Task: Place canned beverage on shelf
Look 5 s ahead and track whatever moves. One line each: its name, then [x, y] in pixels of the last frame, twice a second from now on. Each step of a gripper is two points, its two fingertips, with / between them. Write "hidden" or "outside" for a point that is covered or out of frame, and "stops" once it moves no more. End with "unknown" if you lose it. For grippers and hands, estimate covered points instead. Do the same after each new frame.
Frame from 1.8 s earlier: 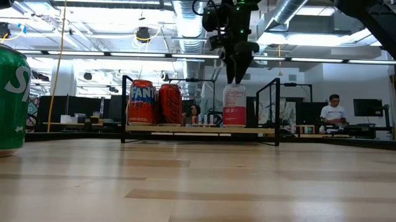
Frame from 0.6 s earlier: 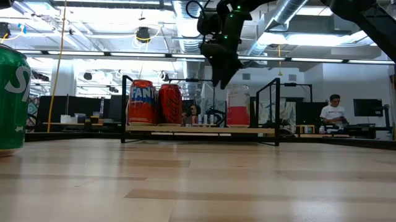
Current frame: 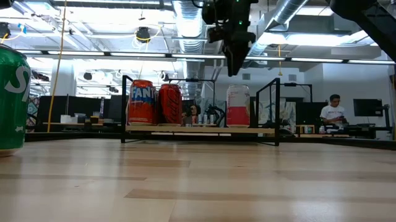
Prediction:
pink and white Spindrift can: [238, 106] [238, 106] [238, 106] [238, 106] [238, 106] [239, 106] [228, 106] [209, 105] [205, 105] [202, 105] [198, 105]
robot's right gripper: [235, 74]/[231, 75] [238, 76]/[235, 75] [238, 75]/[234, 77] [237, 82]/[232, 83] [241, 94]/[237, 95] [241, 101]/[241, 100] [214, 98]/[229, 99] [203, 94]/[220, 100] [203, 94]/[220, 100] [204, 92]/[217, 97] [212, 89]/[207, 85]

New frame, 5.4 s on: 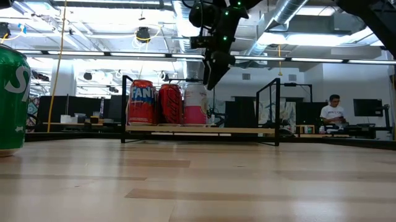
robot's left gripper: outside outside [194, 31]/[200, 23] [201, 72]/[211, 74] [194, 84]/[202, 88] [195, 88]/[200, 90] [202, 87]/[202, 87] [202, 85]/[203, 88] [207, 68]/[208, 76] [204, 73]/[205, 77] [200, 59]/[203, 62]
robot's right gripper: [208, 88]/[204, 84] [220, 39]/[218, 43] outside outside outside outside outside outside outside outside outside

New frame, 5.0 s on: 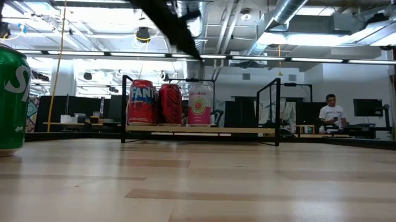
pink and white Spindrift can: [199, 105] [199, 105] [199, 105] [199, 106] [199, 106] [197, 106] [193, 106] [189, 107] stops
robot's left gripper: [200, 59]/[203, 62] outside outside outside outside outside outside outside outside outside outside
robot's right gripper: outside [213, 37]/[221, 38] [215, 65]/[216, 65] [209, 87]/[209, 87] [208, 93]/[208, 93] [205, 91]/[205, 91] [201, 93]/[201, 93] [192, 84]/[192, 84] [191, 78]/[191, 78] [190, 78]/[190, 78] [189, 83]/[189, 83]

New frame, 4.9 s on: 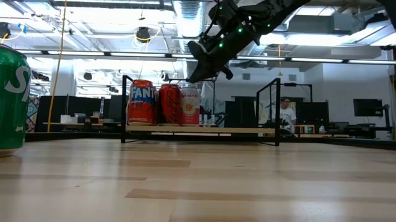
robot's right gripper: [189, 80]/[189, 80] [183, 89]/[183, 89] [187, 91]/[187, 91] [189, 92]/[189, 92] [192, 94]/[192, 94] [203, 68]/[203, 68] [269, 0]/[269, 0] outside outside stops

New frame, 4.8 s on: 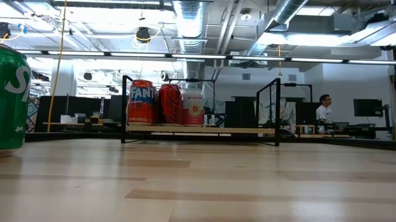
pink and white Spindrift can: hidden hidden hidden hidden [270, 109] [273, 113] [288, 115] [271, 115] [250, 114] [246, 115] [246, 115]
robot's right gripper: outside outside outside outside/[365, 100] [271, 104]/[245, 101] [283, 108]/[260, 105] [280, 110]/[296, 111] [249, 107]/[269, 112] [238, 104]/[257, 112] [228, 100]/[251, 112] [225, 60]/[240, 72]

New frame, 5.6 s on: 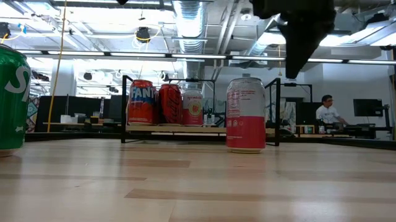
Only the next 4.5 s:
pink and white Spindrift can: [246, 115] [244, 116] [242, 116] [242, 116] [243, 117] [244, 117] [244, 117] [244, 117] [239, 117] [237, 117]
robot's left gripper: outside outside [157, 17]/outside outside outside outside outside outside outside [204, 13]/outside
robot's right gripper: [291, 78]/[291, 78] [241, 87]/[242, 87] [215, 65]/[215, 65] [230, 69]/[230, 69] [222, 88]/[222, 88] [228, 62]/[228, 62] [278, 69]/[278, 69] [269, 92]/[269, 92] [248, 81]/[248, 81] outside

